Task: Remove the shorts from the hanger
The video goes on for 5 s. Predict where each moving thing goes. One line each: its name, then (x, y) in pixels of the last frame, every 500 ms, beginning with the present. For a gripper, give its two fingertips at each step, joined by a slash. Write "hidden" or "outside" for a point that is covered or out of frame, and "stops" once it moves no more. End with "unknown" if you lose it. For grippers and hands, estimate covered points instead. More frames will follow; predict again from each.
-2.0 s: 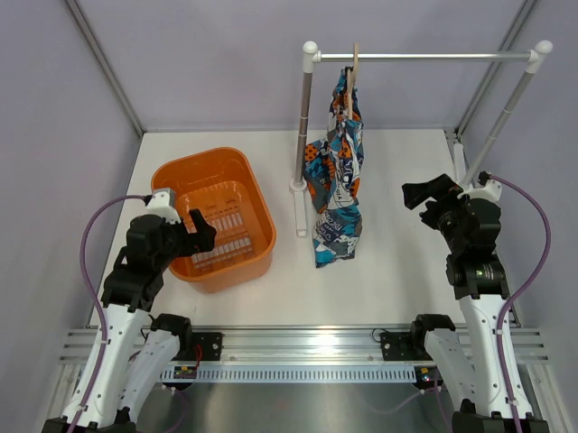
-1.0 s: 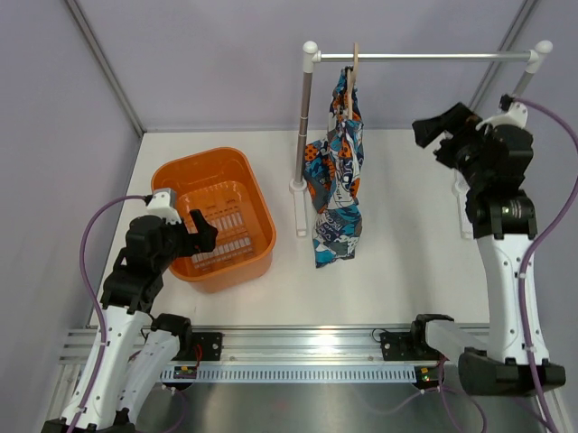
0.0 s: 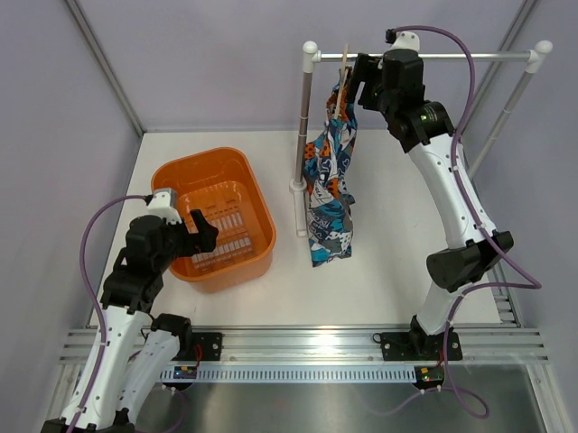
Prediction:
colorful patterned shorts: (331, 174) (331, 174) (331, 174) (331, 174) (334, 172) (338, 171) (335, 171) (337, 168) (351, 176) (361, 213) (359, 237)
beige hanger: (340, 113) (340, 113) (340, 113) (340, 113) (344, 111) (350, 111) (348, 107) (350, 105) (370, 121) (378, 158) (366, 190)
robot's left gripper: (186, 232)/(217, 229) (186, 232)/(217, 229) (187, 232)/(218, 230) (188, 233)/(219, 230) (188, 233)/(219, 230) (188, 233)/(219, 230) (188, 233)/(219, 230) (188, 233)/(219, 230) (189, 233)/(219, 230) (209, 201)/(239, 203) (288, 160)/(319, 166)
robot's right gripper: (348, 87)/(378, 92) (354, 106)/(385, 111) (340, 91)/(370, 95) (330, 90)/(356, 93) (343, 88)/(347, 88) (343, 89)/(352, 89) (342, 93)/(350, 94) (349, 93)/(350, 93) (369, 100)/(370, 100) (372, 144)/(373, 144) (355, 178)/(356, 178)

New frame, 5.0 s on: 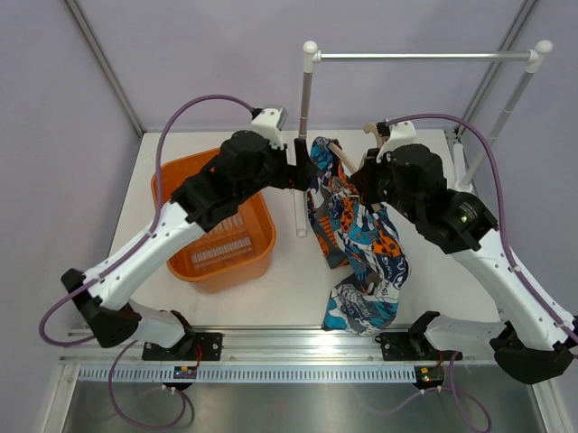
colorful patterned shorts: (359, 237) (360, 240) (360, 240) (361, 240) (364, 243) (370, 249) (375, 256) (340, 234) (273, 189) (206, 152) (189, 203)
beige hanger: (366, 189) (369, 192) (369, 192) (371, 192) (374, 194) (379, 192) (385, 184) (391, 164) (396, 149) (400, 139) (401, 144)
robot's left gripper: (284, 161)/(316, 167) (307, 164)/(337, 169) (312, 165)/(339, 170) (320, 171)/(340, 175) (335, 166)/(335, 166) (322, 140)/(322, 140) (328, 180)/(328, 180) (351, 209)/(351, 209) (261, 82)/(261, 82) (117, 11)/(117, 11) (175, 68)/(175, 68)
robot's right gripper: (355, 176)/(356, 176) (358, 179)/(359, 179) (359, 179)/(360, 179) (360, 180)/(361, 180) (364, 182)/(365, 182) (375, 185)/(376, 185) (382, 173)/(383, 173) (388, 131)/(389, 131) (405, 106)/(406, 106) (405, 113)/(406, 113) (404, 117)/(405, 117)

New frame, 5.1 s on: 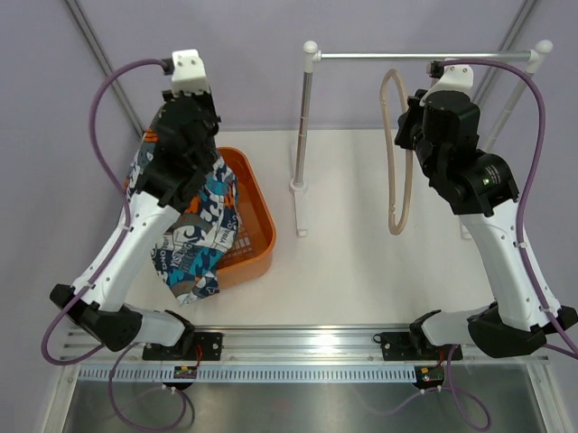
colorful patterned shorts: (188, 212) (200, 217) (205, 218) (211, 219) stops
beige hanger: (401, 144) (409, 150) (401, 154) (392, 159) (383, 149) (370, 116) (359, 113) stops
orange plastic basket: (213, 218) (213, 218) (219, 217) (227, 216) stops
robot's left gripper: (194, 89)/(194, 89) (247, 193)/(248, 193) (266, 219)/(270, 215) (245, 194)/(265, 181) (233, 181)/(257, 170) (226, 173)/(251, 165) (224, 173)/(249, 166) (223, 175)/(249, 168) (222, 175)/(248, 168) (218, 176)/(245, 171) (214, 178)/(242, 174)
robot's right gripper: (405, 119)/(405, 119) (413, 124)/(414, 124) (412, 129)/(413, 129) (397, 136)/(398, 136) (378, 130)/(379, 130) (364, 87)/(365, 87) (353, 92)/(354, 92) (348, 95)/(348, 95) (345, 97)/(358, 96) (357, 95)/(379, 95) (379, 130)/(416, 132)

